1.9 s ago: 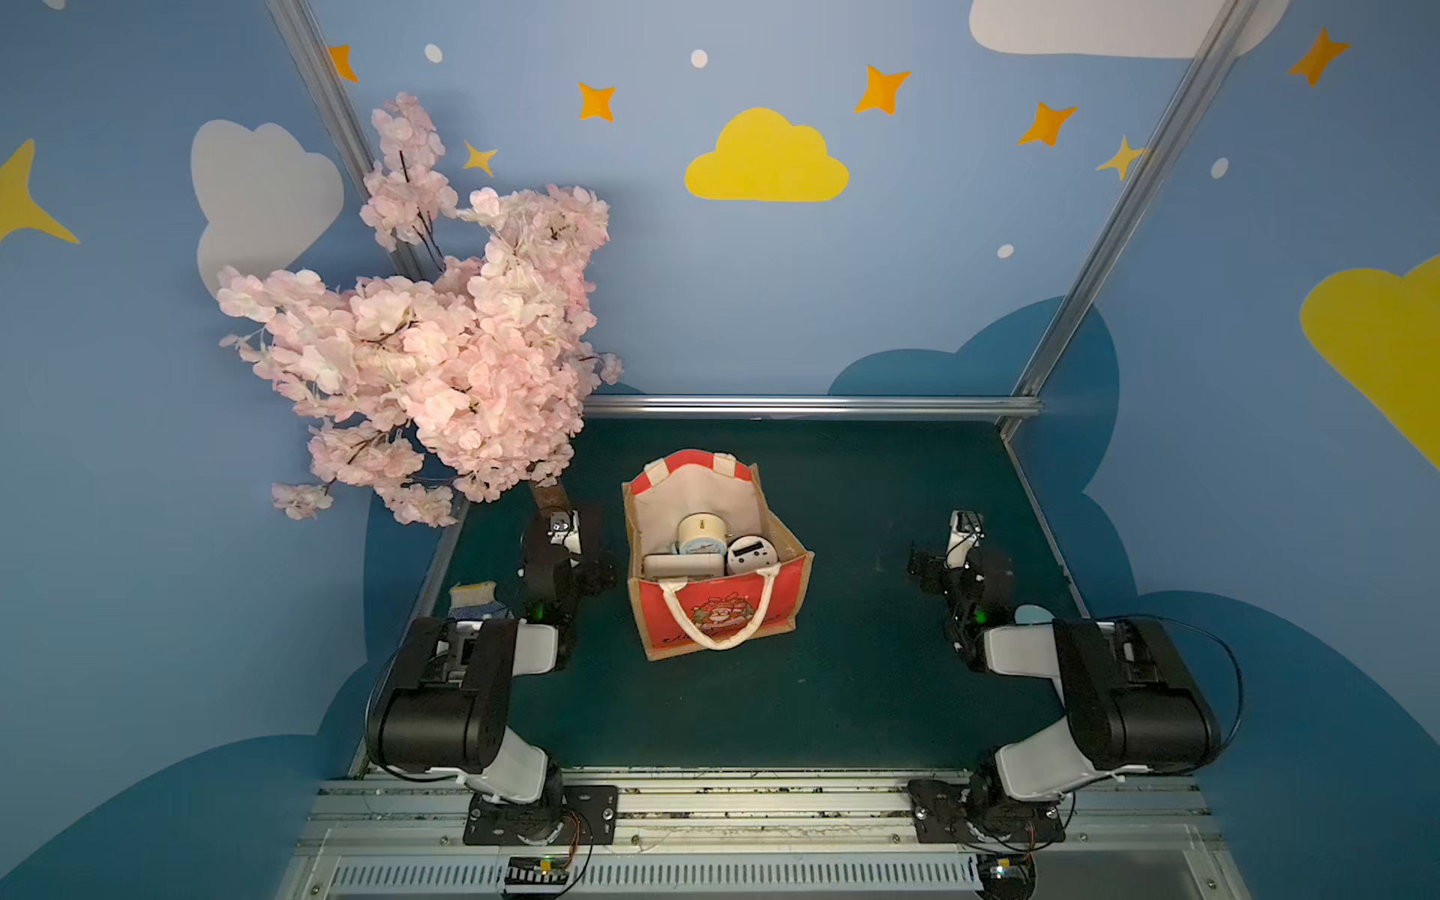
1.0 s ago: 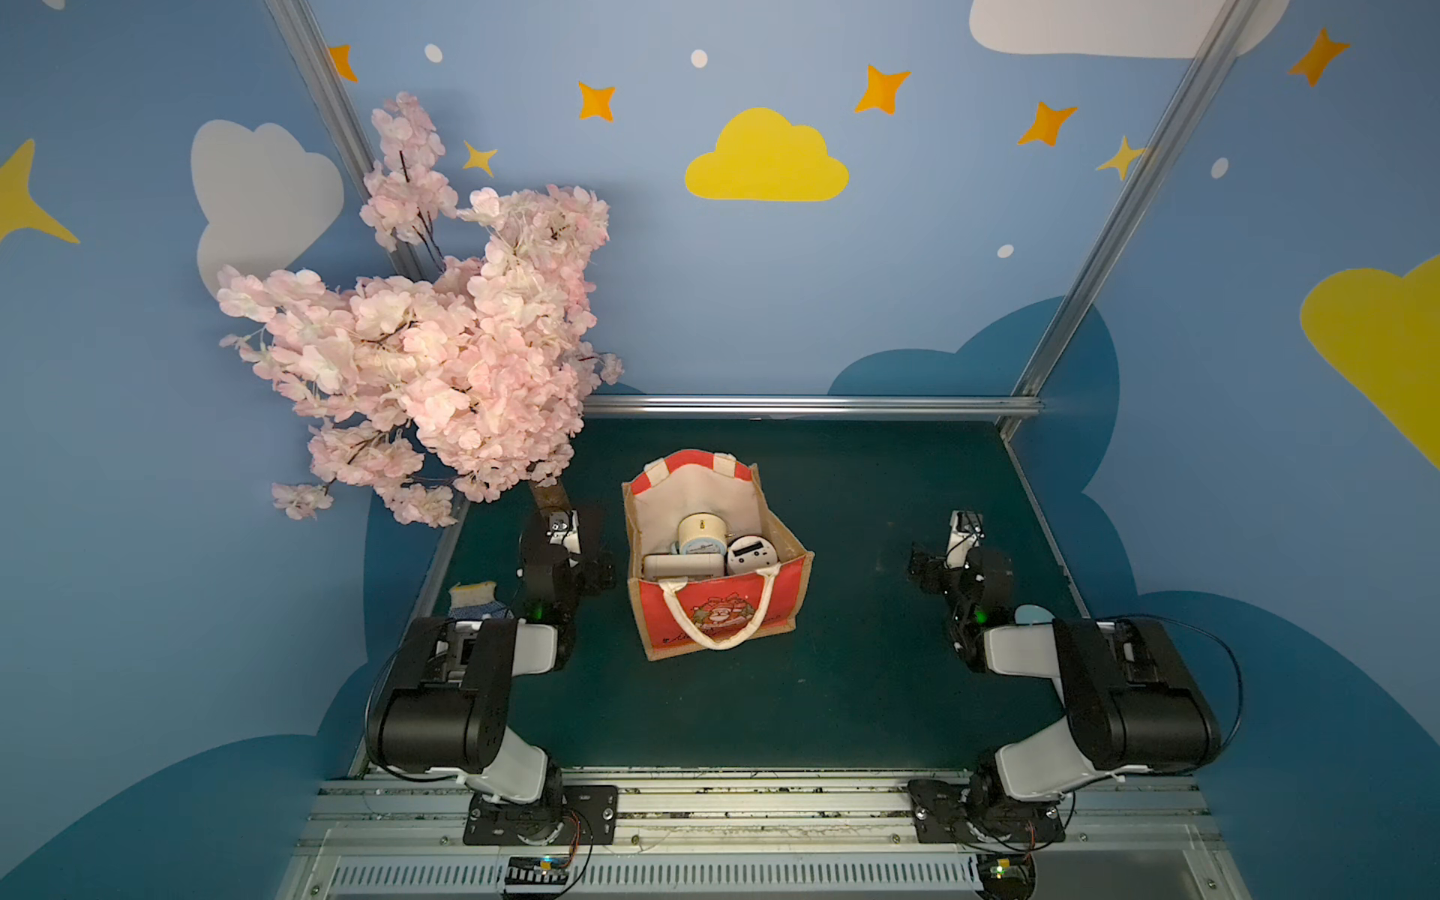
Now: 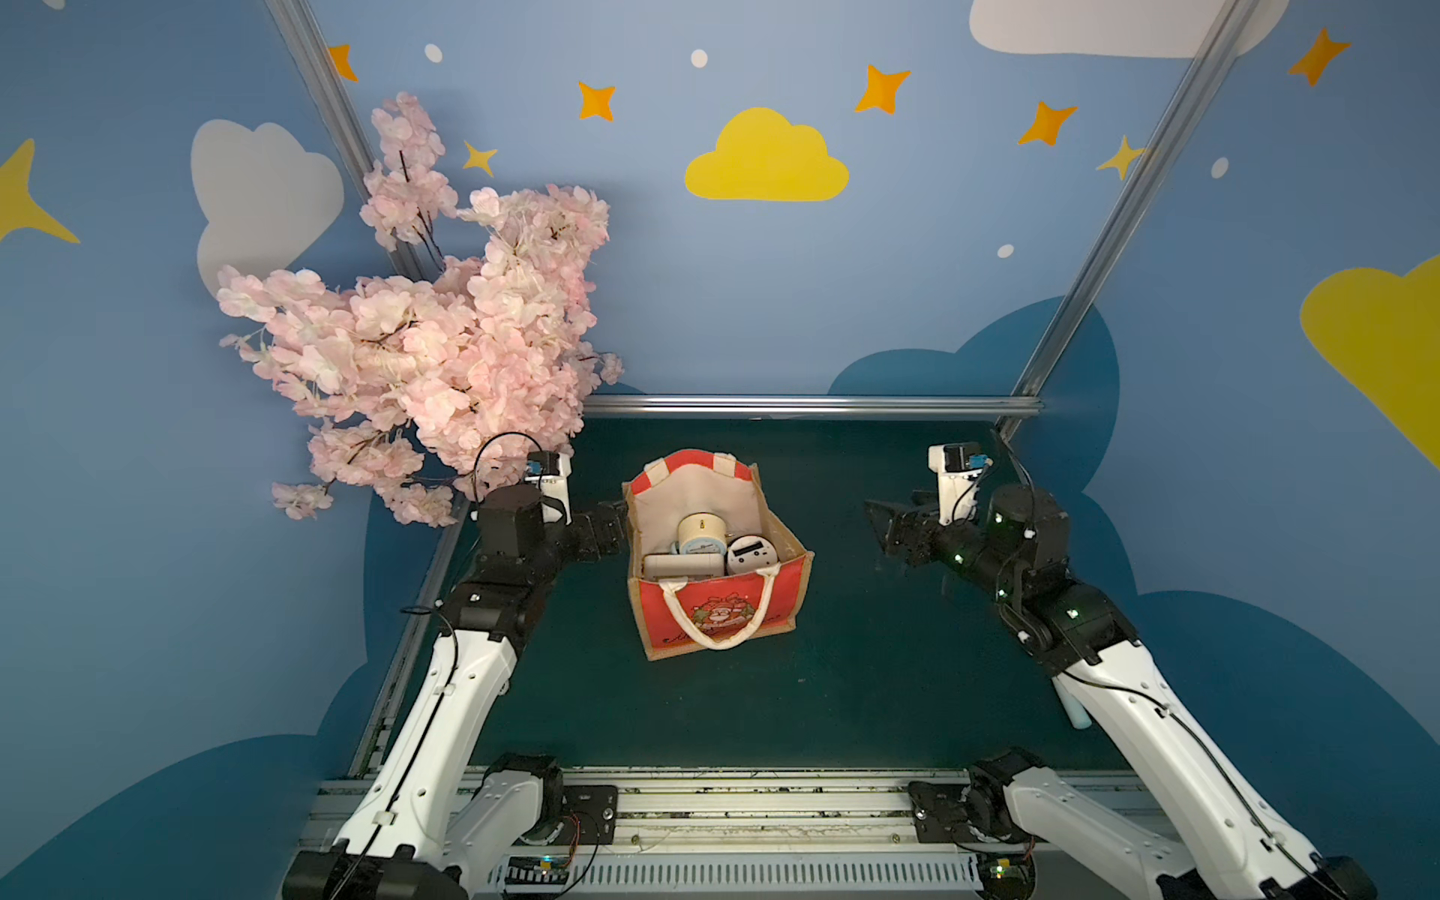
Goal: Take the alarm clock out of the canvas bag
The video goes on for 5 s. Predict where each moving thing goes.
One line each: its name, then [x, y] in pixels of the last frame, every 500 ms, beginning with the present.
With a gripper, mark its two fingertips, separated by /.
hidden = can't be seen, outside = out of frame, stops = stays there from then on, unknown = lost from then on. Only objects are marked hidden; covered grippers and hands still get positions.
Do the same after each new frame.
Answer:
red canvas bag: [716, 558] [716, 558] [716, 558] [715, 555] [714, 537] [713, 520] [739, 555] [756, 584] [755, 598] stops
twin-bell alarm clock: [702, 538] [702, 538] [702, 538] [703, 533] [708, 508] [713, 484] [724, 505] [734, 524] [738, 535] stops
white rectangular clock: [684, 567] [684, 567] [684, 567] [685, 562] [688, 535] [691, 508] [707, 531] [717, 548] [719, 555] stops
light blue square clock: hidden hidden hidden hidden hidden [677, 540] [701, 571] [714, 594] [710, 606] stops
round orange clock: hidden hidden hidden hidden hidden [713, 556] [737, 570] [747, 581] [744, 588] stops
round white digital clock: [752, 556] [752, 556] [752, 556] [752, 553] [753, 542] [754, 531] [770, 536] [779, 546] [777, 551] [771, 550] hidden
robot's left gripper: [568, 508]/[624, 506] [605, 468]/[656, 478] [622, 472]/[668, 484] [656, 478]/[673, 485] [666, 476]/[667, 476] [687, 417]/[689, 417] [701, 479]/[703, 480] [721, 513]/[723, 514] [720, 539]/[722, 540] [725, 542]/[726, 543] [708, 537]/[709, 538]
robot's right gripper: [867, 502]/[911, 494] [816, 533]/[855, 513] [819, 539]/[862, 517] [830, 540]/[876, 519] [835, 546]/[882, 525] [838, 544]/[884, 524] [824, 558]/[864, 537] [781, 605]/[817, 586] [779, 610]/[818, 595] [758, 587]/[801, 566] [729, 561]/[770, 526]

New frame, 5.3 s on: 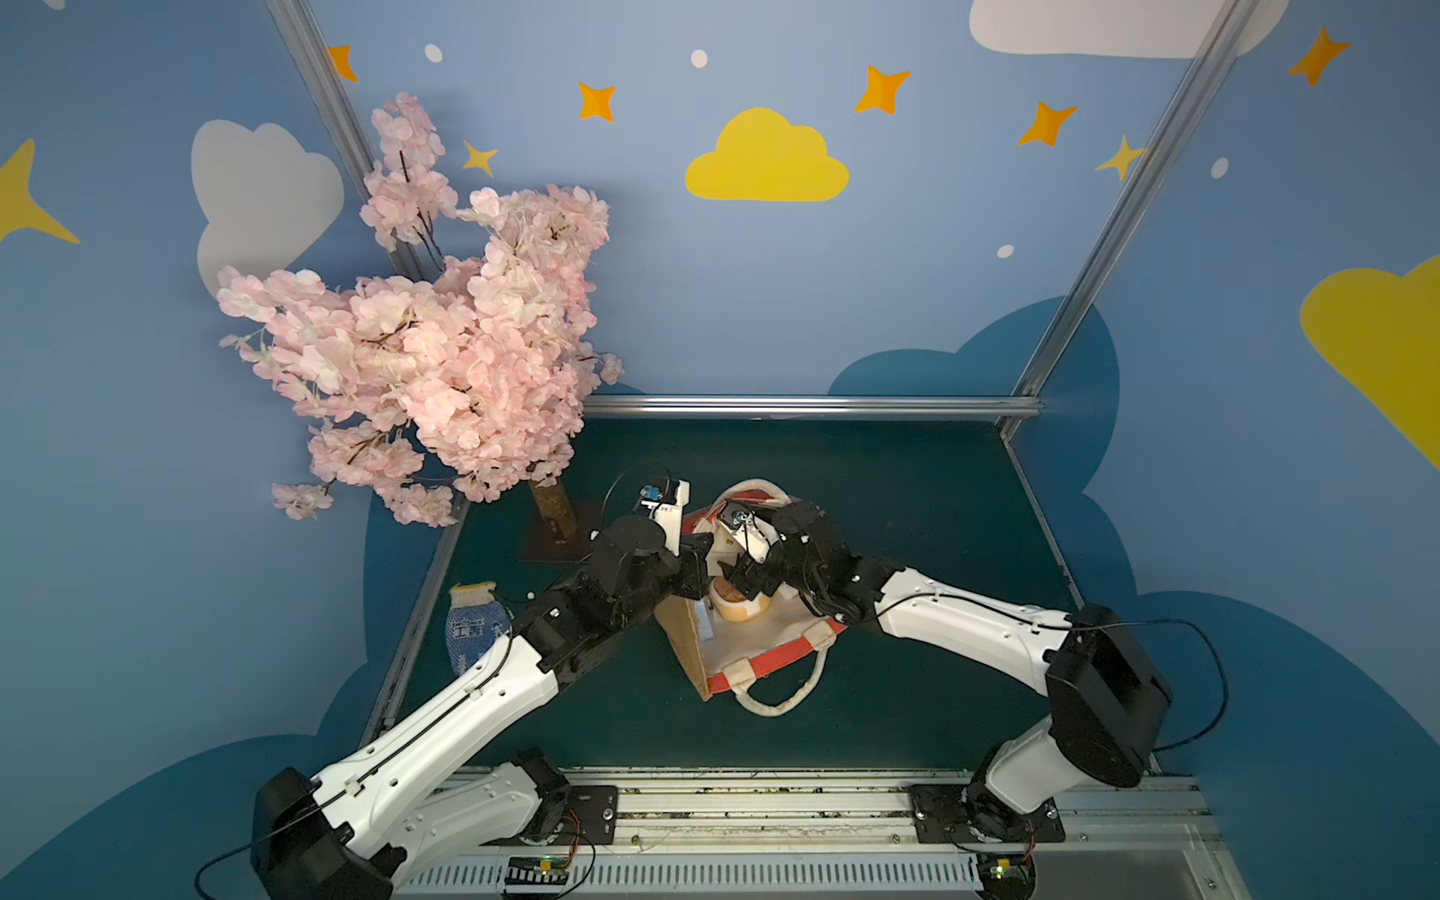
twin-bell alarm clock: [729, 538] [720, 540] [715, 541] [715, 544] [718, 547] [718, 549] [720, 549] [720, 549] [720, 549] [766, 538] [859, 508]
robot's right gripper: [721, 560]/[754, 515] [716, 554]/[739, 504] [714, 564]/[730, 521] [713, 606]/[725, 560] [721, 566]/[734, 523] [710, 568]/[716, 525] [702, 567]/[704, 537] [701, 569]/[702, 539] [719, 563]/[725, 531] [766, 557]/[780, 522] [853, 522]/[879, 500]

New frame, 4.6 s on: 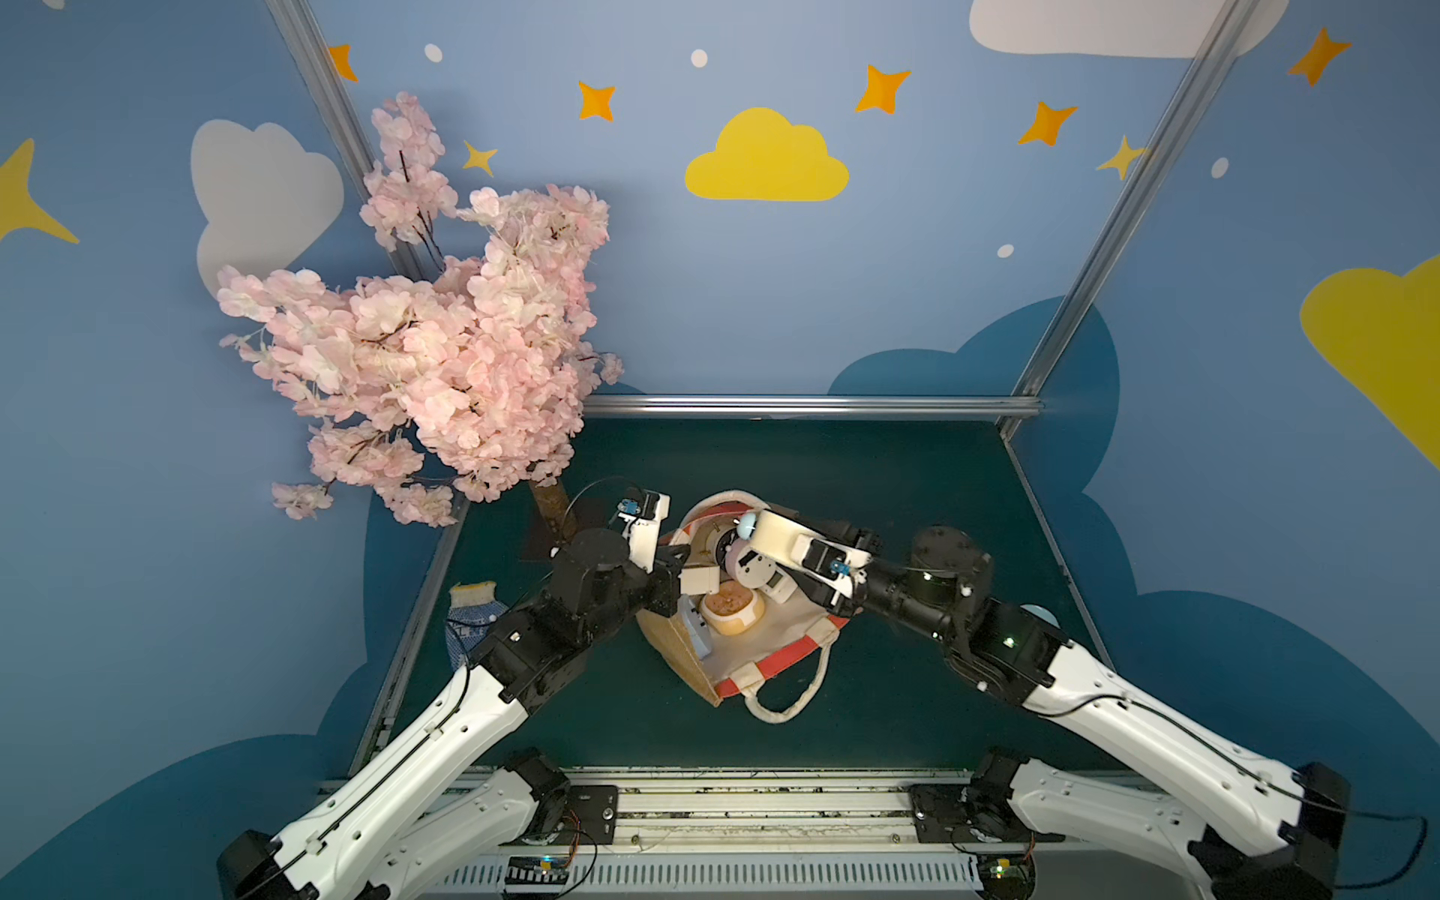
twin-bell alarm clock: [776, 535] [880, 502] [910, 526] [900, 539] [879, 549] [863, 537] [863, 537] [874, 545] stops
robot's right gripper: [782, 558]/[798, 522] [870, 517]/[896, 500] [922, 521]/[935, 533] [895, 556]/[904, 574] [878, 548]/[889, 563] [858, 527]/[870, 541] [860, 533]/[875, 544] [869, 542]/[897, 560] [895, 544]/[930, 563] [873, 544]/[910, 535] [800, 632]/[823, 586]

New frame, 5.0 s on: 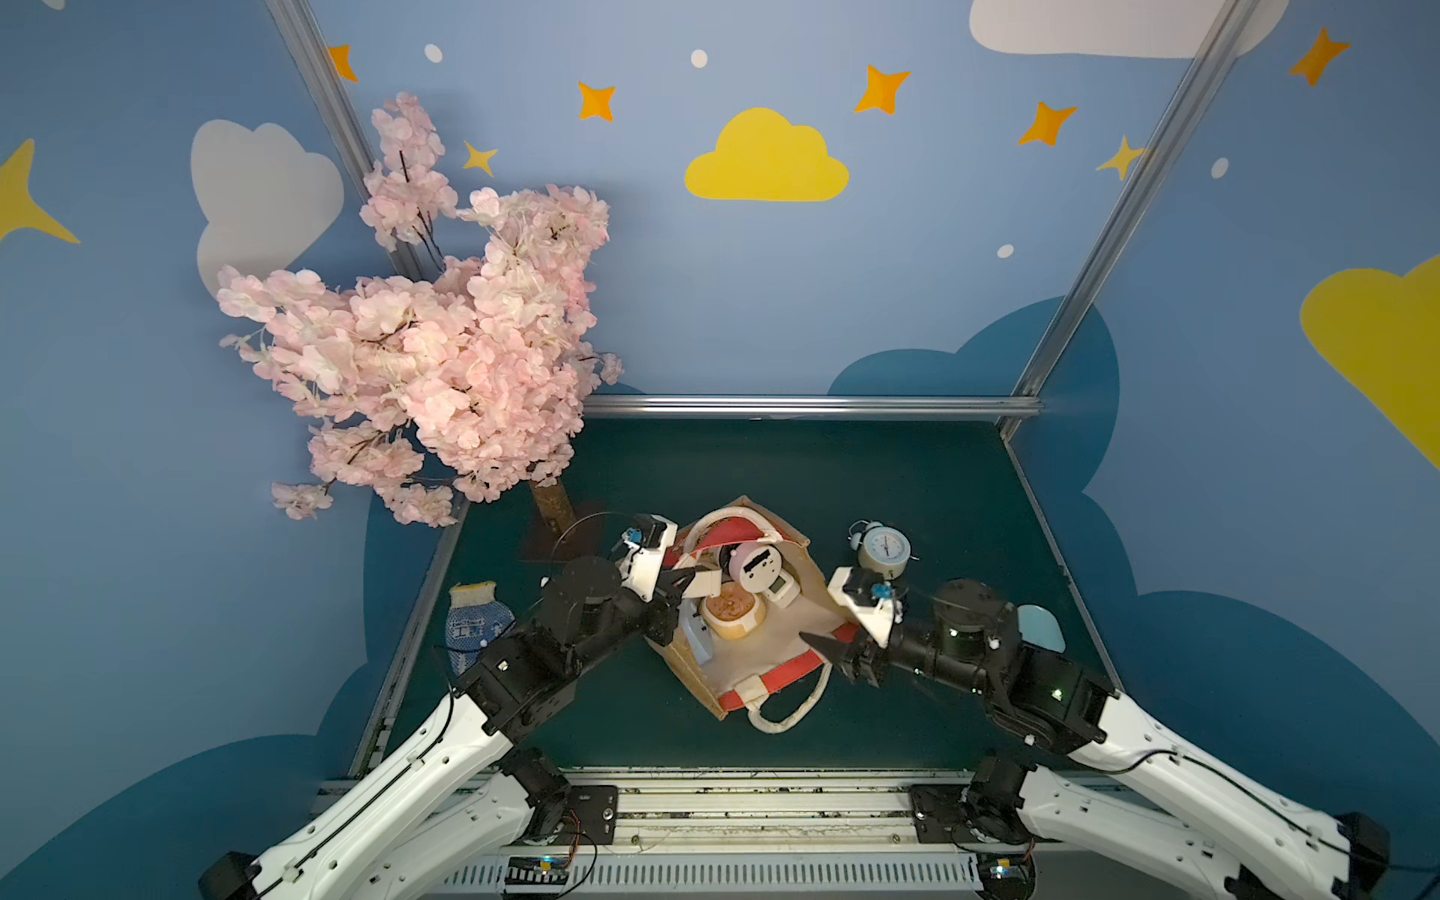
white rectangular clock: [691, 583] [691, 583] [691, 583] [686, 587] [686, 589] [690, 591] [700, 594] [711, 601] [749, 587] [792, 564] [835, 540]
robot's right gripper: [800, 632]/[823, 586] [747, 649]/[758, 596] [720, 623]/[726, 577] [688, 596]/[692, 556] [685, 590]/[686, 562] [696, 591]/[698, 567] [716, 594]/[719, 568] [733, 607]/[737, 578] [770, 593]/[782, 563] [827, 565]/[847, 539] [859, 553]/[880, 531]

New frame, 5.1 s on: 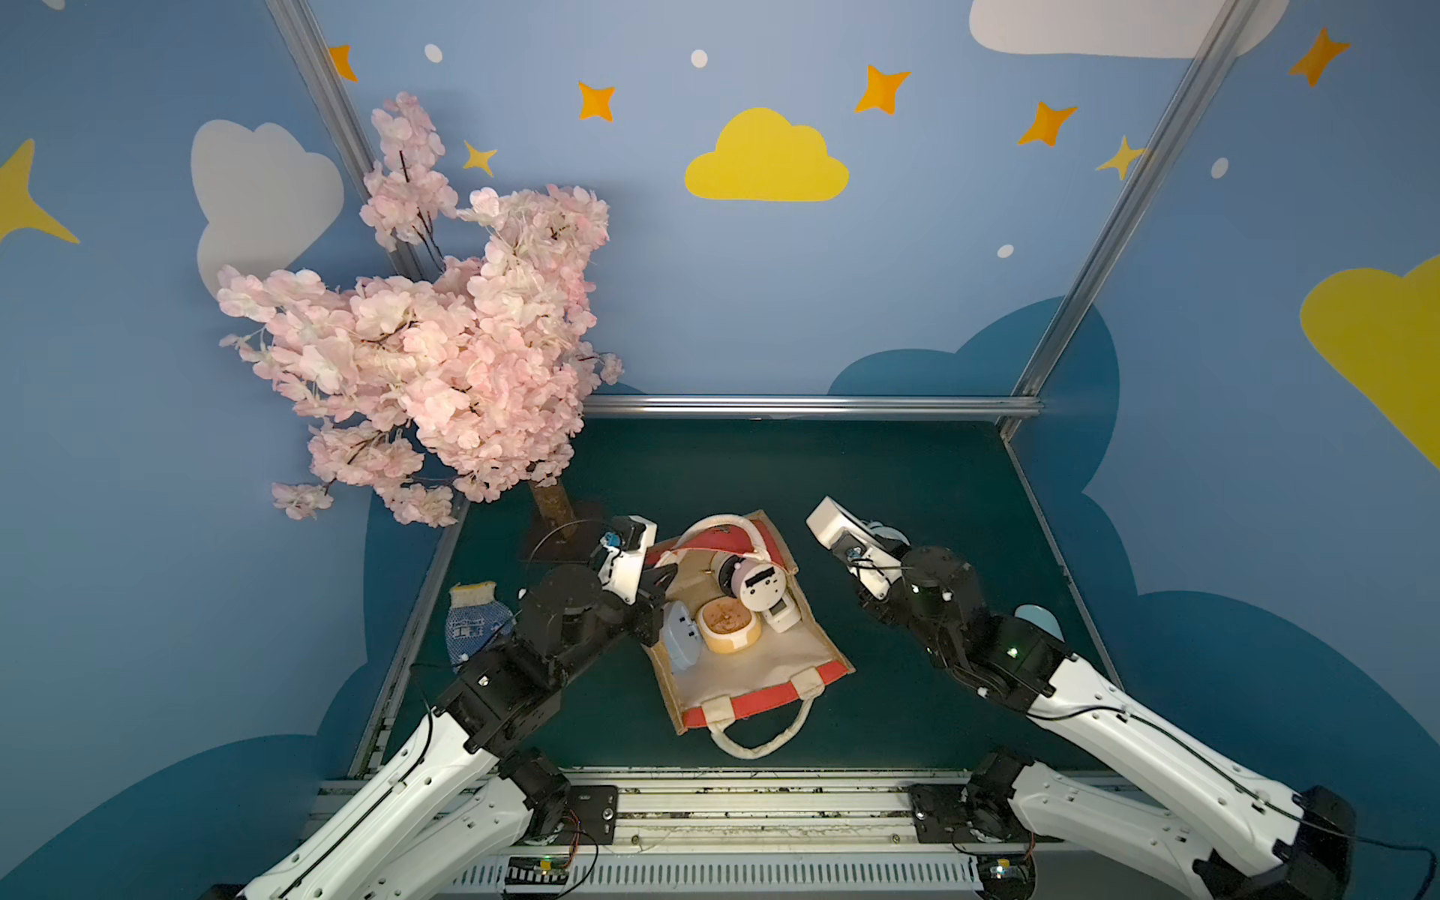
white rectangular clock: [844, 535] [855, 582] [846, 587] [833, 569] stops
robot's right gripper: [859, 559]/[879, 538] [862, 594]/[879, 574] [855, 614]/[871, 596] [833, 590]/[850, 577] [827, 585]/[844, 573] [824, 586]/[846, 572] [817, 574]/[851, 554] [823, 551]/[863, 529] [840, 547]/[883, 521] [808, 599]/[842, 557] [763, 671]/[790, 621]

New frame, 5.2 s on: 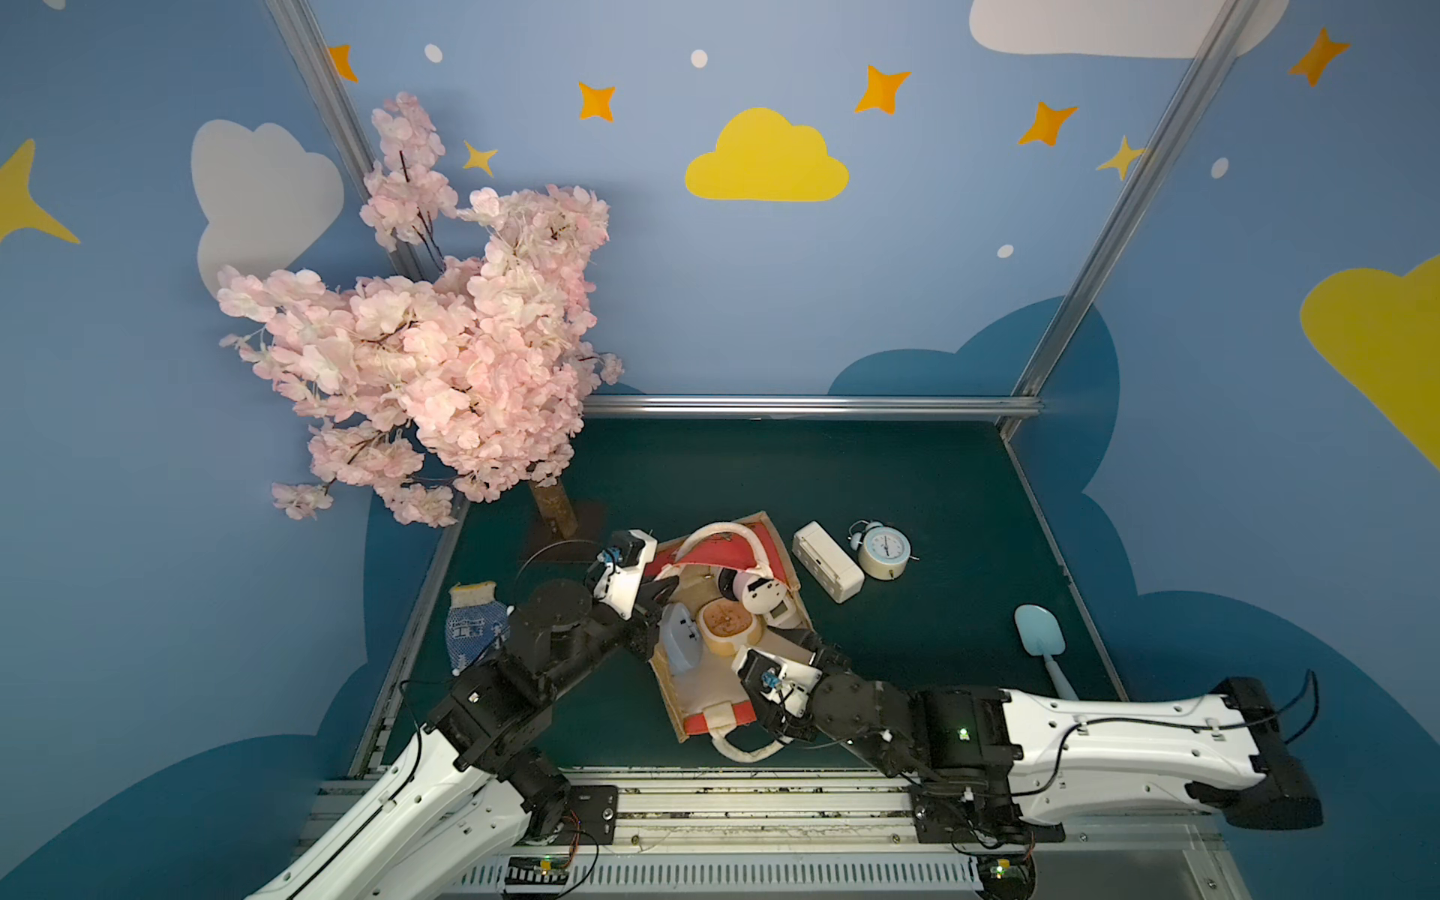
light blue square clock: [680, 637] [680, 637] [678, 641] [677, 641] [683, 634] [689, 626] [701, 613] [723, 601] [767, 582] [851, 551] [898, 549]
robot's right gripper: [745, 676]/[770, 628] [729, 658]/[751, 614] [682, 662]/[704, 622] [677, 664]/[703, 628] [659, 648]/[691, 615] [692, 633]/[710, 618] [696, 629]/[713, 614] [709, 630]/[727, 612] [753, 594]/[772, 574] [853, 549]/[875, 539] [897, 554]/[919, 553]

